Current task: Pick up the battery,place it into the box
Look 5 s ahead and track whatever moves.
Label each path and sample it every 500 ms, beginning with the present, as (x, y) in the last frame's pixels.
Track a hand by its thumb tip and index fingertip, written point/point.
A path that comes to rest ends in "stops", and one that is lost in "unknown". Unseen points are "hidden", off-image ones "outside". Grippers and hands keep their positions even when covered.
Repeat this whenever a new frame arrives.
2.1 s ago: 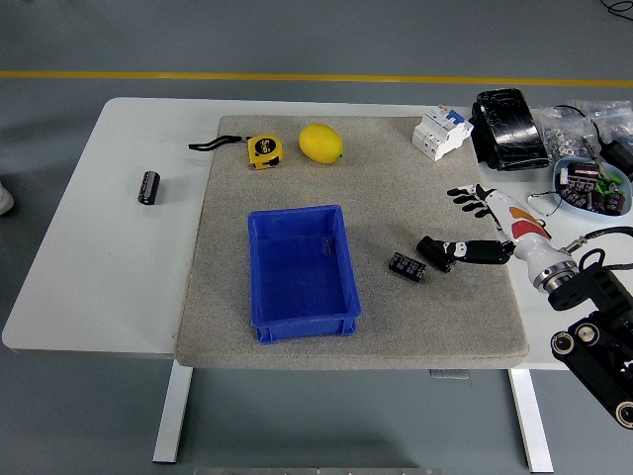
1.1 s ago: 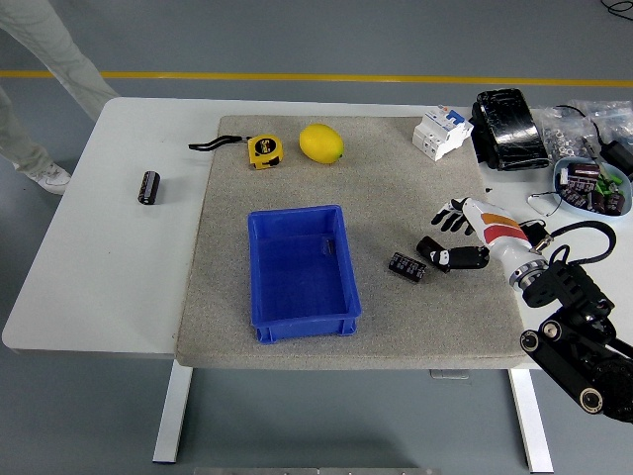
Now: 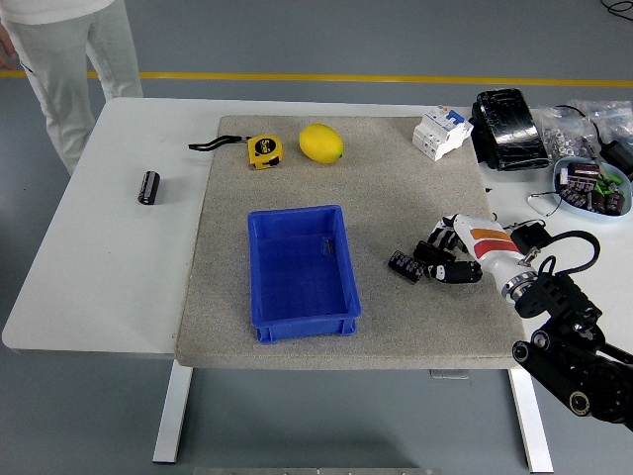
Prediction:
black cylindrical battery: (434, 255) (434, 254) (433, 252) (432, 234) (419, 228) (360, 205) (294, 252) (287, 272) (295, 278) (286, 272) (289, 274)
white five-fingered robot hand: (425, 269)/(428, 243) (428, 269)/(430, 243) (426, 266)/(428, 241) (429, 247)/(422, 226) (415, 240)/(409, 218) (349, 220)/(339, 196) (279, 252)/(262, 232) (313, 235)/(301, 216) (388, 257)/(366, 228) (411, 282)/(375, 244) (416, 285)/(380, 251)

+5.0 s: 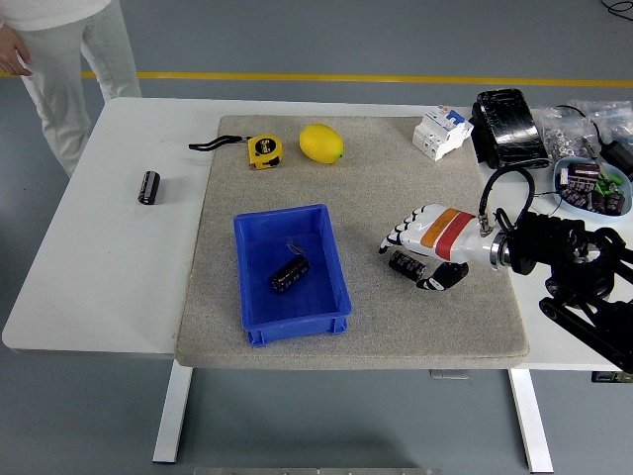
black cylindrical battery: (407, 266) (407, 264) (409, 260) (392, 244) (346, 231) (290, 250) (291, 285) (299, 313) stops
white five-fingered robot hand: (416, 285)/(380, 251) (418, 280)/(386, 255) (422, 274)/(389, 252) (405, 258)/(371, 235) (361, 244)/(324, 220) (310, 259)/(268, 237) (309, 264)/(259, 232) (326, 260)/(284, 231) (339, 257)/(324, 252) (335, 262)/(321, 258) (333, 267)/(318, 263)

